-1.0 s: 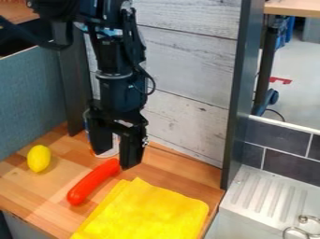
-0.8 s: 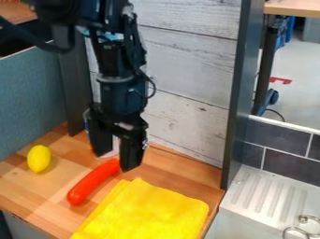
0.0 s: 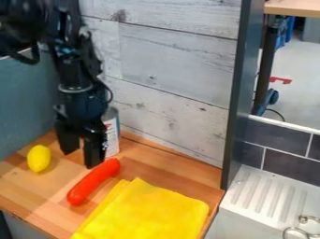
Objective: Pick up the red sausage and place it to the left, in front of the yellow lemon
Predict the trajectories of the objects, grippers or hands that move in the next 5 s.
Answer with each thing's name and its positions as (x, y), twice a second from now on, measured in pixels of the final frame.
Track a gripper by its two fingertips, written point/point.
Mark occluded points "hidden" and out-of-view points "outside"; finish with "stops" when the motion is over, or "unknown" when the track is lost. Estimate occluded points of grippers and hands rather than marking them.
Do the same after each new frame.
red sausage: (93, 181) (93, 181) (93, 181) (93, 181) (90, 181) (63, 177) (18, 187) (27, 186) (39, 189) stops
black robot gripper: (71, 152)/(94, 166) (64, 164)/(88, 177) (65, 180)/(89, 192) (69, 189)/(91, 200) (71, 191)/(88, 199) (42, 189)/(62, 197) (0, 197)/(19, 206) (10, 197)/(28, 205) (20, 202)/(39, 208) (15, 189)/(38, 196) (7, 168)/(35, 177)

